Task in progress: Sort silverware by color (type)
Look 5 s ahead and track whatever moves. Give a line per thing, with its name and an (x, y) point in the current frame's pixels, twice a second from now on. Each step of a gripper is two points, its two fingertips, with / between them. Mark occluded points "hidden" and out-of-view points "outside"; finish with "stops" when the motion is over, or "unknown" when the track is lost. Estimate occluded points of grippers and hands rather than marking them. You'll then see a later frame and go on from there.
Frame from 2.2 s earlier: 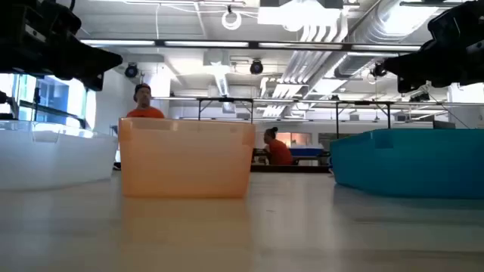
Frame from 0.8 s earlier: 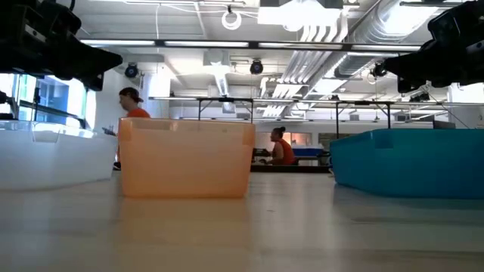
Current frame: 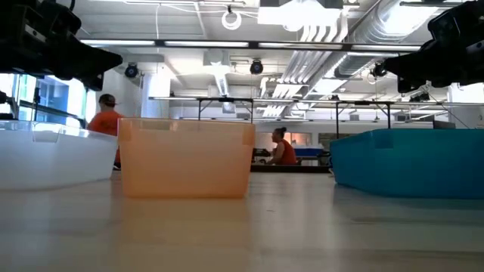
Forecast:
robot's left gripper: (120, 61)/(120, 61) (120, 61)/(120, 61) (120, 61)/(120, 61) (120, 61)/(120, 61) (120, 61)/(120, 61) (120, 61)/(120, 61) (120, 61)/(120, 61) (120, 61)/(120, 61) (120, 61)/(120, 61) (120, 61)/(120, 61) (118, 4)/(118, 4)
robot's right gripper: (384, 66)/(384, 66) (384, 66)/(384, 66) (384, 66)/(384, 66) (384, 66)/(384, 66) (384, 66)/(384, 66) (384, 49)/(384, 49) outside outside outside outside outside

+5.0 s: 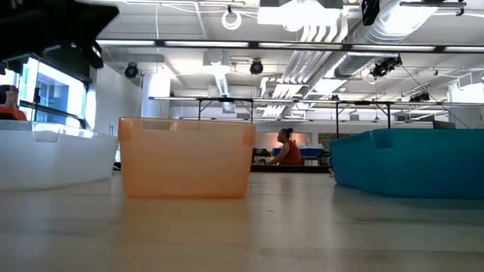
robot's left gripper: (118, 4)/(118, 4) outside outside outside (166, 45)/(167, 43) (121, 131)/(131, 129) (122, 158)/(128, 159) (125, 168)/(127, 170) (128, 169)/(130, 171) (120, 174)/(121, 174) (124, 170)/(124, 170)

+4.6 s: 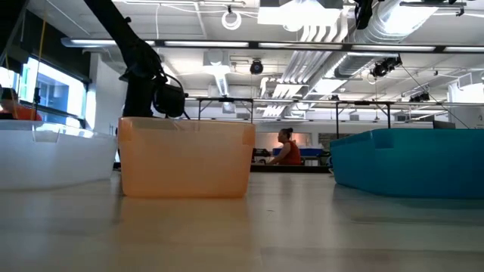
metal spoon with grey handle: hidden hidden hidden hidden (172, 106) (196, 34) hidden hidden hidden (216, 2) (219, 7)
robot's left gripper: (120, 174)/(120, 174) (123, 168)/(124, 168) (133, 147)/(133, 147) (137, 133)/(138, 133) (162, 117)/(162, 116) (208, 18)/(208, 16) outside outside outside outside outside

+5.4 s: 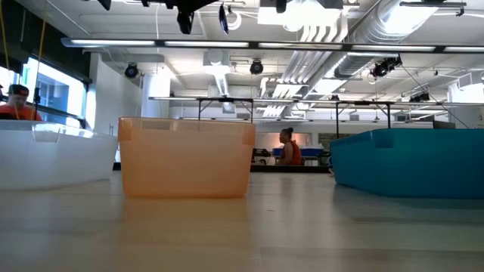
metal spoon with grey handle: (223, 12) (225, 15) (227, 15) (234, 14) (242, 11) (243, 12) (244, 14) (246, 17) (257, 19) (284, 23) (331, 47)
robot's left gripper: outside outside outside outside outside outside (231, 2)/(231, 2) (229, 14)/(229, 14) (217, 19)/(217, 19) (213, 31)/(213, 31) (210, 41)/(210, 41)
robot's right gripper: outside outside outside outside outside outside outside outside outside outside (318, 18)/(318, 18)

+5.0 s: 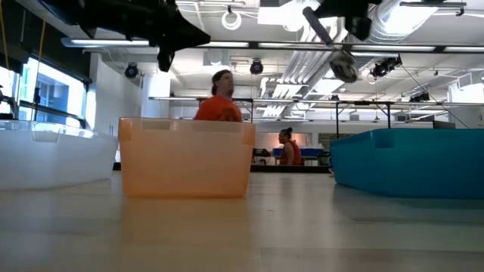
metal spoon with grey handle: (331, 47) (306, 137) (314, 160) (297, 178) stops
robot's right gripper: (318, 18)/(318, 18) (370, 77)/(370, 77) (356, 71)/(356, 71) (316, 54)/(317, 57) (297, 103)/(310, 116) (291, 143)/(310, 149) (285, 161)/(306, 165) (282, 170)/(304, 173) (282, 170)/(303, 173) (286, 171)/(306, 172) (289, 171)/(301, 172)

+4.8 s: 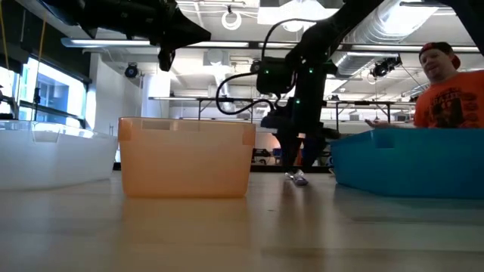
metal spoon with grey handle: (297, 178) (297, 178) (297, 179) (301, 179) (310, 179) (315, 176) (301, 165) (289, 133) (279, 70) (274, 27) (279, 14)
robot's left gripper: (210, 37)/(210, 37) (210, 37)/(210, 37) (210, 38)/(210, 38) (210, 38)/(210, 38) (210, 38)/(210, 38) (210, 38)/(210, 38) (210, 38)/(210, 38) (201, 30)/(201, 30) (197, 25)/(197, 25) outside outside
robot's right gripper: (288, 172)/(303, 172) (286, 168)/(296, 172) (286, 165)/(294, 171) (292, 174)/(299, 178) (296, 177)/(299, 179) (297, 177)/(297, 177) (283, 164)/(283, 165) (265, 133)/(265, 133) (261, 61)/(261, 61) outside (288, 3)/(288, 3)

